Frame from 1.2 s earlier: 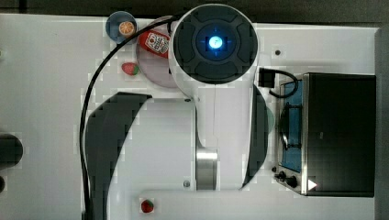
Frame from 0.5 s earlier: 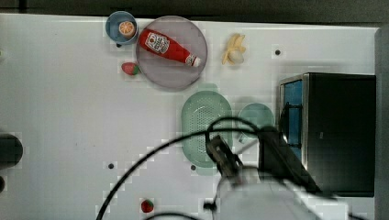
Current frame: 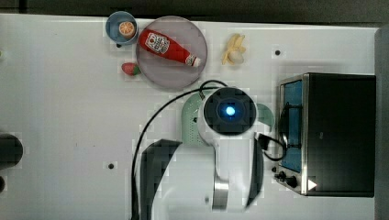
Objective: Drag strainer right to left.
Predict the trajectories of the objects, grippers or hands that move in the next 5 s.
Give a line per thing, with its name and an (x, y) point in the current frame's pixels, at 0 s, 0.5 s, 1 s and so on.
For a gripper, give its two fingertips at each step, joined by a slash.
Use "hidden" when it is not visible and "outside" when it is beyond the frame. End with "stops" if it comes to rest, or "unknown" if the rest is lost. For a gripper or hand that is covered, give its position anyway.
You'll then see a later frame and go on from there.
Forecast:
green oval strainer: (207, 129) (207, 129) (207, 129) (205, 130) (202, 131) (179, 135) (155, 139) (125, 136) (104, 134) (89, 133) (74, 133)
gripper: (223, 154)/(208, 123) (204, 152)/(197, 124) (196, 141)/(193, 115) (191, 152)/(189, 128) (183, 146)/(182, 122) (158, 153)/(156, 129) (137, 154)/(136, 129) (114, 145)/(114, 121) (101, 143)/(102, 119) (76, 145)/(77, 121) (57, 147)/(57, 122)

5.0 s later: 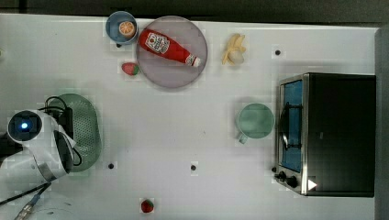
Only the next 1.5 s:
gripper: (57, 147)/(57, 123) (72, 154)/(69, 128) (123, 108)/(105, 76) (265, 139)/(243, 100)

